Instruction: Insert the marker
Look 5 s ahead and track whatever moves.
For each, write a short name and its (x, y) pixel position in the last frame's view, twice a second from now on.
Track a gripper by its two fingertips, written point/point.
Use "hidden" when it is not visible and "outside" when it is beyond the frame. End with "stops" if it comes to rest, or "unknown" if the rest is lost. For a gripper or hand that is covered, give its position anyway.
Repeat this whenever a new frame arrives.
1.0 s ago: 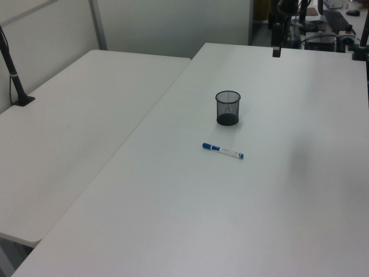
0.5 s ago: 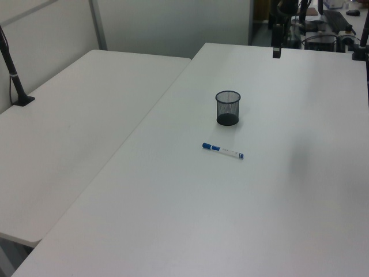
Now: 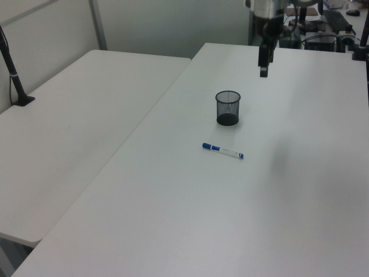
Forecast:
blue and white marker: (223, 151) (223, 151) (223, 151) (224, 150) (224, 146) (220, 105) (222, 81) (223, 80) (222, 90) (225, 104) (225, 104)
gripper: (269, 64)/(263, 77) (238, 108)/(228, 121) (219, 133)/(209, 144) (214, 141)/(209, 147) (212, 143)/(210, 146) (205, 100)/(202, 102) (215, 74)/(212, 76) (216, 73)/(213, 74) (213, 81)/(209, 83) (216, 76)/(202, 83) (231, 72)/(216, 85)

